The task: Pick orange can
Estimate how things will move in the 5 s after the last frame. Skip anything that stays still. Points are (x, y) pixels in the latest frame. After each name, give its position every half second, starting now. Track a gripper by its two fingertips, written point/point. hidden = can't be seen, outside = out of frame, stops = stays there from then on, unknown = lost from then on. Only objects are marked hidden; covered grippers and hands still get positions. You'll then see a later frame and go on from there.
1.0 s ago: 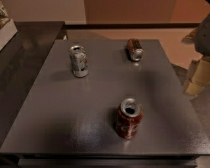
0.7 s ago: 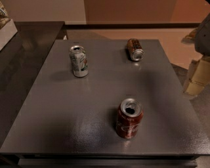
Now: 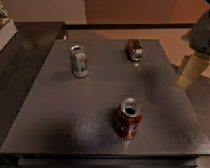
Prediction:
robot gripper: (178, 88)/(182, 39) (166, 78)/(176, 38) (154, 69)/(170, 37) (142, 60)/(164, 37) (132, 55)/(162, 37) (125, 52)/(161, 39) (121, 51)/(157, 43) (121, 52)/(157, 45) (120, 54)/(156, 48) (125, 56)/(151, 51) (132, 56)/(147, 51)

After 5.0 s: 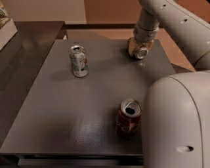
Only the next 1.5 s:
orange can: (137, 48) (139, 42) (138, 33) (138, 28)
robot gripper: (132, 56)/(147, 51) (134, 52)/(149, 45) (135, 44)/(149, 36) (136, 39)/(149, 31)

